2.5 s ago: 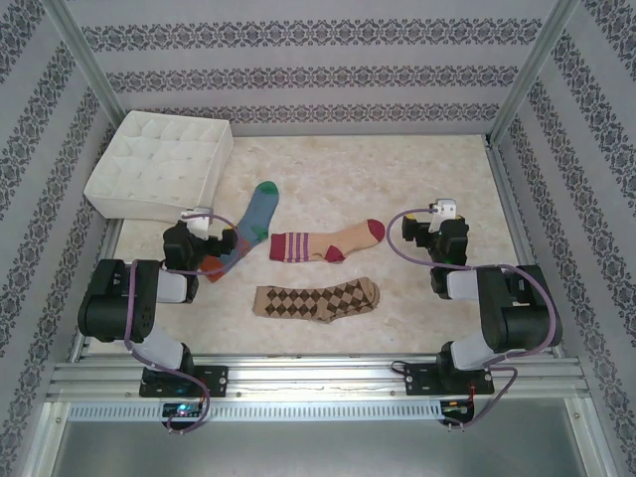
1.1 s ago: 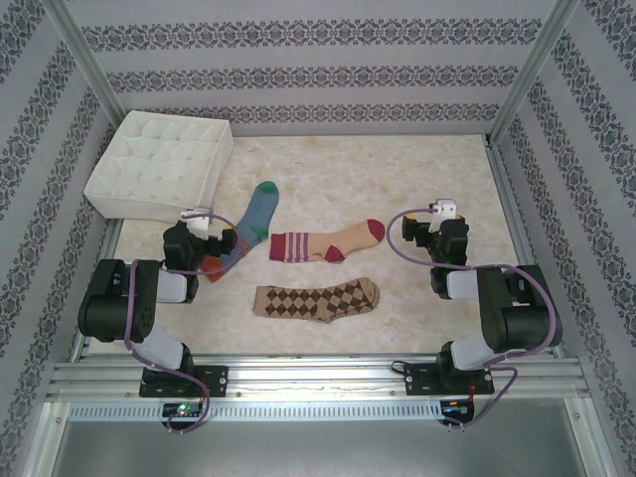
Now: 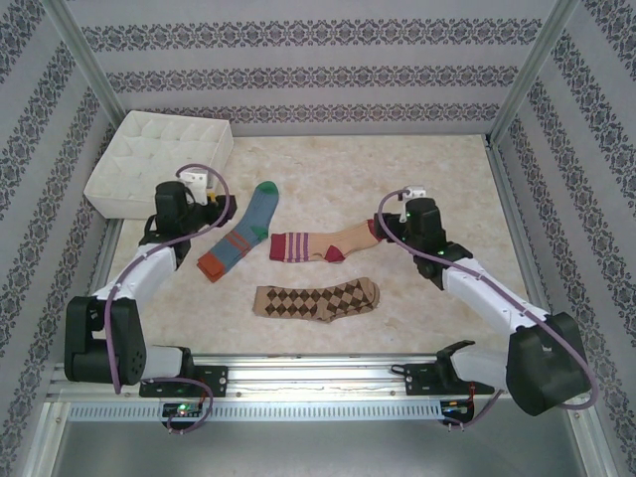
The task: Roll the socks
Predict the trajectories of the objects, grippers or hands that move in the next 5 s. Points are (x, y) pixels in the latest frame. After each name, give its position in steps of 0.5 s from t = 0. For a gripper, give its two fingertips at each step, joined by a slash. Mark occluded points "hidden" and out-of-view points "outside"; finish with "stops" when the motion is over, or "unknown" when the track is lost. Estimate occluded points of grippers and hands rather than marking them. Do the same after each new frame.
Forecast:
brown argyle socks: (319, 301) (319, 301) (319, 301) (319, 301) (319, 301) (328, 259) (334, 233) (334, 233) (337, 235) (341, 238) (345, 241)
tan and maroon striped socks: (326, 244) (326, 244) (328, 235) (330, 229) (330, 229) (325, 221) (319, 208) stops
robot's left gripper: (215, 196)/(232, 198) (256, 241)/(267, 243) (255, 248)/(266, 250) (260, 253)/(270, 254) (266, 258)/(274, 259) (277, 267)/(284, 268) (279, 272)/(286, 274) (256, 255)/(263, 254) (242, 261)/(250, 259) (252, 258)/(260, 259) (297, 263)/(301, 280)
robot's right gripper: (381, 216)/(406, 215) (346, 248)/(365, 250) (340, 206)/(353, 207) (345, 214)/(357, 214) (350, 301)/(355, 300) (363, 245)/(367, 245) (362, 203)/(371, 202) (292, 250)/(303, 244) (298, 262)/(306, 257) (313, 279)/(313, 279) (329, 279)/(329, 278)

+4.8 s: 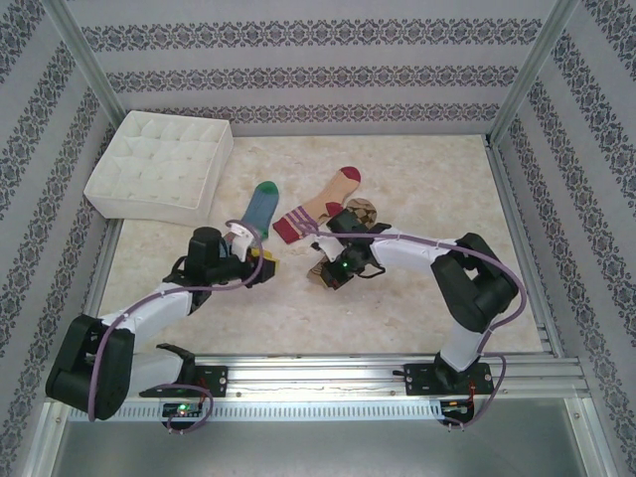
brown argyle socks: (344, 240) (346, 243) (348, 246) (349, 246) (351, 246) (352, 246) (351, 247) (350, 247) (350, 247) (353, 247) (356, 249)
robot's left gripper: (271, 256)/(279, 262) (311, 259)/(312, 282) (319, 268)/(317, 284) (321, 281)/(321, 281) (324, 282)/(324, 282) (332, 274)/(332, 274) (332, 276)/(332, 276) (325, 276)/(326, 285) (330, 274)/(328, 287) (335, 275)/(332, 287) (336, 287)/(336, 287)
robot's right gripper: (325, 281)/(326, 281) (328, 280)/(328, 280) (329, 286)/(329, 286) (327, 286)/(336, 284) (338, 287)/(349, 285) (337, 281)/(350, 278) (340, 279)/(350, 278) (349, 283)/(353, 283) (348, 283)/(354, 283) (348, 283)/(354, 283) (359, 277)/(371, 279)

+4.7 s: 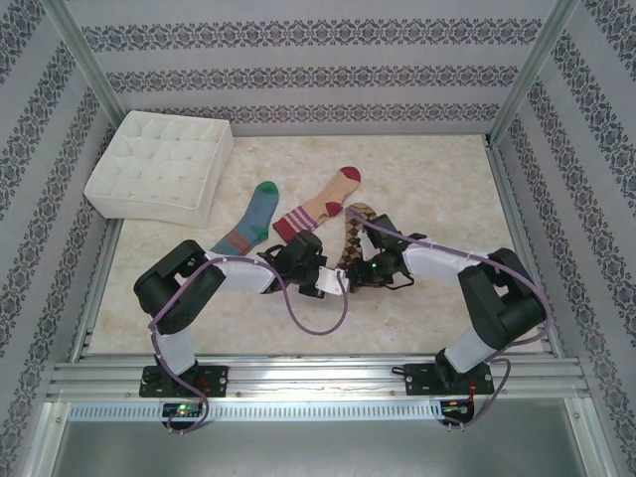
robot's left gripper: (336, 280)/(336, 280) (338, 292)/(338, 292) (338, 290)/(338, 290) (337, 284)/(337, 284) (330, 281)/(331, 287) (339, 268)/(339, 276) (347, 270)/(348, 276) (348, 270)/(349, 275) (349, 270)/(350, 274) (340, 270)/(340, 279) (341, 272)/(338, 285)
robot's right gripper: (348, 282)/(359, 283) (356, 273)/(363, 274) (347, 284)/(355, 286) (344, 288)/(351, 289) (355, 285)/(355, 285) (352, 283)/(353, 283) (351, 283)/(355, 285) (360, 277)/(367, 280) stops

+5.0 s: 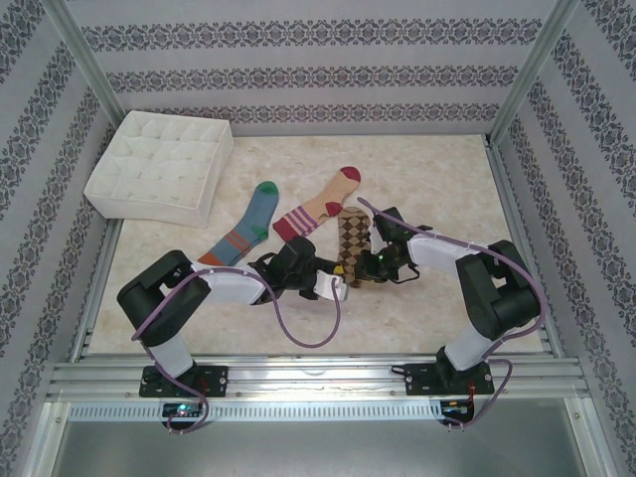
brown argyle socks: (354, 245) (355, 245) (355, 251) (352, 255) (343, 256) (333, 259) (326, 264) (324, 265) (324, 265) (326, 263) (328, 260)
robot's left gripper: (341, 272)/(338, 285) (342, 275)/(341, 278) (346, 288)/(346, 288) (346, 285)/(346, 286) (339, 286)/(339, 286) (327, 286)/(327, 286) (312, 291)/(314, 295) (311, 280)/(314, 291) (316, 283)/(320, 293) (320, 281)/(324, 288) (320, 275)/(323, 280)
robot's right gripper: (357, 279)/(361, 279) (358, 279)/(362, 280) (365, 280)/(373, 282) (355, 279)/(363, 281) (345, 281)/(354, 282) (335, 287)/(340, 286) (331, 294)/(331, 294) (330, 297)/(330, 297) (330, 297)/(330, 297) (329, 294)/(340, 294) (323, 283)/(333, 281)

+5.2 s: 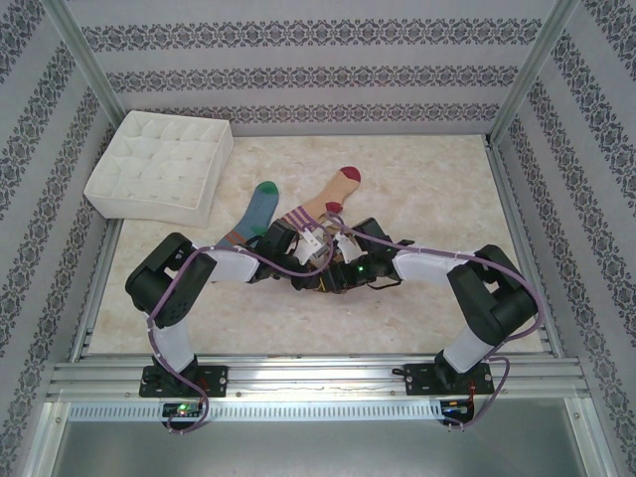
robot's left gripper: (320, 276)/(324, 280) (320, 275)/(323, 279) (313, 276)/(314, 289) (320, 274)/(319, 284) (327, 282)/(327, 283) (330, 289)/(330, 289) (327, 290)/(327, 290) (328, 289)/(328, 289) (326, 284)/(326, 284) (319, 279)/(320, 282) (321, 280)/(321, 294)
robot's right gripper: (323, 285)/(333, 283) (332, 282)/(332, 282) (328, 277)/(329, 277) (327, 278)/(328, 278) (337, 275)/(348, 277) (339, 275)/(346, 277) (348, 269)/(359, 269) (337, 280)/(346, 278) (336, 281)/(345, 280) (337, 280)/(337, 280) (337, 279)/(337, 279)

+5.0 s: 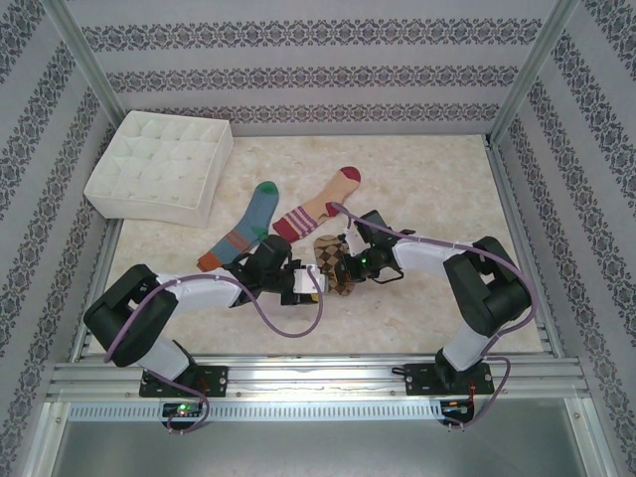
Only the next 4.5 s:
brown argyle socks: (333, 264) (337, 264) (339, 269) (339, 272) (338, 272) (336, 271) (337, 271) (339, 272) (343, 274) (344, 274)
robot's left gripper: (321, 280)/(321, 294) (329, 284)/(328, 288) (333, 290)/(333, 291) (333, 288)/(333, 289) (332, 287)/(332, 290) (321, 283)/(321, 295) (331, 280)/(329, 295) (333, 291)/(333, 291) (335, 289)/(335, 289) (337, 286)/(337, 286)
robot's right gripper: (337, 279)/(337, 279) (338, 279)/(338, 279) (349, 278)/(358, 278) (343, 283)/(352, 283) (345, 283)/(345, 283) (346, 284)/(346, 284) (345, 284)/(345, 284) (344, 283)/(351, 284) (352, 277)/(362, 279) (347, 284)/(355, 284)

